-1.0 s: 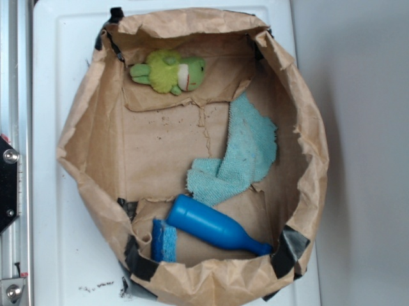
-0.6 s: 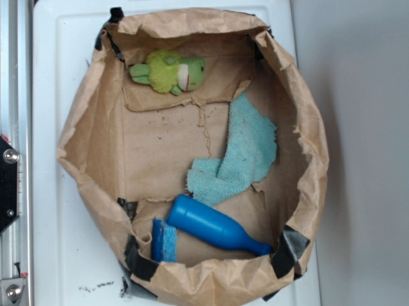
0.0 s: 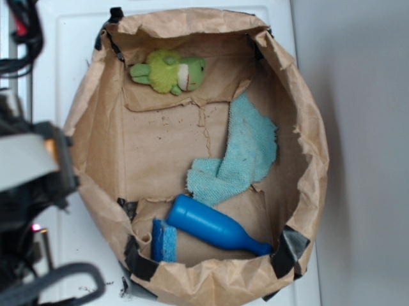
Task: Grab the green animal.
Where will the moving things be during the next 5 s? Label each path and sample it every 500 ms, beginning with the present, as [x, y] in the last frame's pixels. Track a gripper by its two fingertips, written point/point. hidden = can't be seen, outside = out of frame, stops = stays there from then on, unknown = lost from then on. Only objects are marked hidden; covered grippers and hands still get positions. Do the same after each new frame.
robot's right gripper: [57, 143]/[64, 247] [169, 116]/[161, 202] [223, 91]/[200, 163] [226, 67]/[204, 134] [226, 67]/[204, 133] [230, 45]/[211, 106] [228, 3]/[207, 60] [233, 0]/[215, 59] [240, 26]/[223, 81] [236, 41]/[222, 83] [225, 49]/[214, 87]

